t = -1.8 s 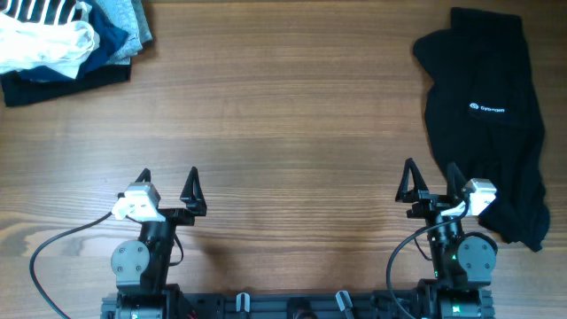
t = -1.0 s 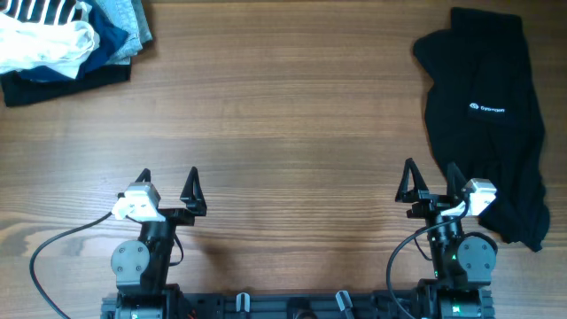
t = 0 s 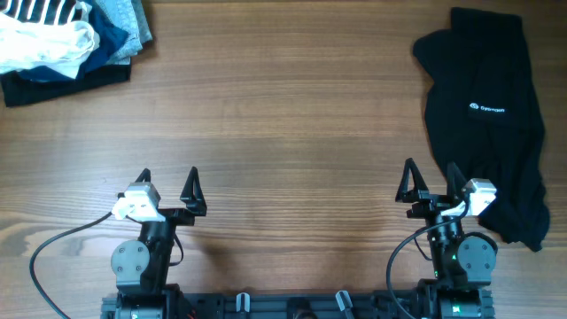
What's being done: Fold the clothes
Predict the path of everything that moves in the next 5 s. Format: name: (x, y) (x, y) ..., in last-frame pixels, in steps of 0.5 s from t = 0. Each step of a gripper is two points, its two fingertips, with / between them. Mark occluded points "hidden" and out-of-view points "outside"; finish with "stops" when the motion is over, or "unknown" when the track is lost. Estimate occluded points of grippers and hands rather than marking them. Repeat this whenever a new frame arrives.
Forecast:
robot's right gripper: (411, 160)/(450, 163) (422, 155)/(446, 160) (437, 157)/(442, 152) (431, 92)/(469, 90) (451, 20)/(495, 35) (505, 36)/(547, 58) (474, 84)/(508, 101) (458, 84)/(492, 96) (457, 89)/(488, 100) stops

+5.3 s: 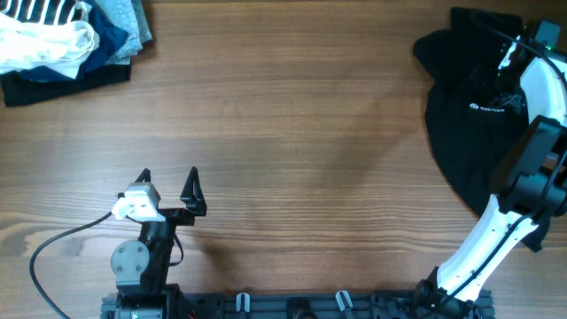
robot's right gripper: (467, 84)/(503, 100) (466, 92)/(493, 105) (465, 95)/(490, 107) (470, 97)/(487, 106) (469, 98)/(485, 105) (477, 102)/(477, 102) (496, 81)/(497, 81) (473, 41)/(474, 41) (314, 27)/(315, 27) (361, 33)/(385, 38) (374, 75)/(396, 82)

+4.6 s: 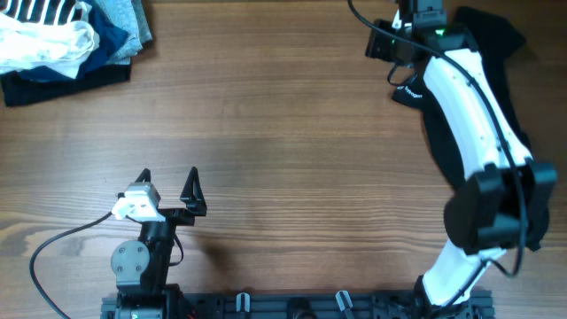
black t-shirt with white logo: (479, 126) (479, 126) (479, 126) (478, 126) (422, 119) (362, 113) (333, 118) (318, 122) (312, 122) (307, 121) (307, 121)
robot's left gripper: (149, 170)/(193, 169) (149, 170)/(194, 169) (149, 170)/(194, 169) (149, 170)/(193, 169) (149, 170)/(193, 169) (149, 170)/(193, 169) (149, 170)/(193, 169) (149, 170)/(193, 169) (149, 170)/(193, 169) (149, 170)/(193, 169) (149, 156)/(198, 165)
robot's right gripper: (371, 45)/(395, 51) (383, 77)/(405, 84) (386, 86)/(408, 94) (398, 91)/(398, 91) (338, 61)/(338, 62) (242, 100)/(242, 100) (234, 103)/(235, 103) (210, 118)/(229, 110) (314, 32)/(360, 35) (376, 21)/(419, 42) (404, 39)/(447, 60)

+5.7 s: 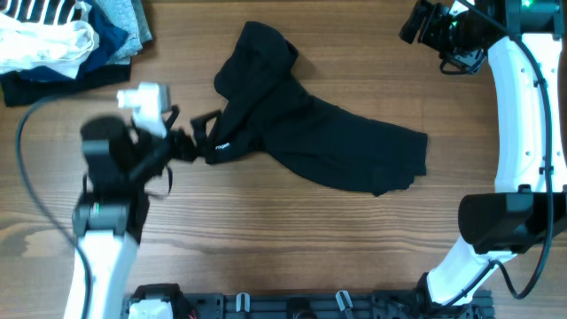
black t-shirt with white logo: (307, 121) (307, 121) (307, 121) (307, 121) (310, 121) (302, 127) (290, 134) (281, 138) (271, 142) (262, 148) (253, 153)
robot's left gripper: (182, 107)/(223, 113) (205, 125)/(237, 120) (196, 144)/(234, 140) (211, 142)/(211, 142) (220, 117)/(220, 117) (202, 83)/(202, 83) (150, 89)/(150, 89) (141, 87)/(141, 87) (141, 87)/(141, 87) (132, 86)/(133, 86) (126, 90)/(126, 90)
robot's right gripper: (402, 34)/(444, 55) (402, 34)/(444, 55) (402, 33)/(444, 54) (402, 33)/(444, 54) (396, 40)/(439, 60) (373, 91)/(416, 107) (346, 131)/(385, 147) (303, 150)/(334, 171) (288, 144)/(317, 170) (285, 141)/(315, 168) (290, 143)/(316, 166)

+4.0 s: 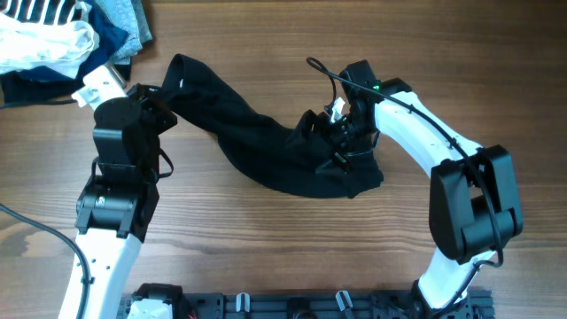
black t-shirt with white logo: (271, 142) (262, 148) (253, 153) (248, 157) stops
robot's left gripper: (141, 87)/(141, 87) (132, 86)/(133, 86) (126, 90)/(126, 90) (126, 93)/(126, 93) stops
robot's right gripper: (288, 144)/(317, 170) (285, 141)/(315, 168) (290, 143)/(316, 166) (285, 152)/(312, 174) (275, 153)/(302, 179) (279, 156)/(295, 170) (311, 142)/(320, 151) (324, 146)/(324, 146) (331, 127)/(348, 140) (290, 141)/(323, 162) (315, 141)/(348, 163)

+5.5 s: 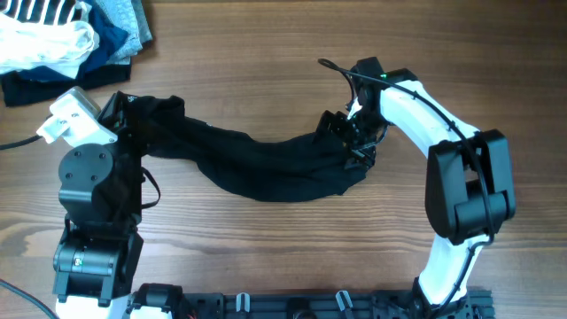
black t-shirt with white logo: (250, 159) (250, 159) (249, 153) (249, 139) (250, 126) (284, 111) (296, 110) stops
robot's left gripper: (125, 95)/(125, 95) (125, 95)/(125, 95) (133, 83)/(133, 83) (141, 64)/(141, 64) (95, 70)/(95, 70) outside (148, 21)/(190, 11) (144, 42)/(193, 33) (159, 134)/(205, 123) (182, 193)/(222, 177) (193, 198)/(227, 181)
robot's right gripper: (313, 145)/(346, 166) (329, 153)/(329, 153) (349, 129)/(349, 129) (418, 52)/(418, 53) (487, 23)/(488, 23) outside outside/(429, 24) (408, 18)/(448, 44) (399, 57)/(442, 80) (398, 55)/(442, 77) (395, 63)/(437, 83)

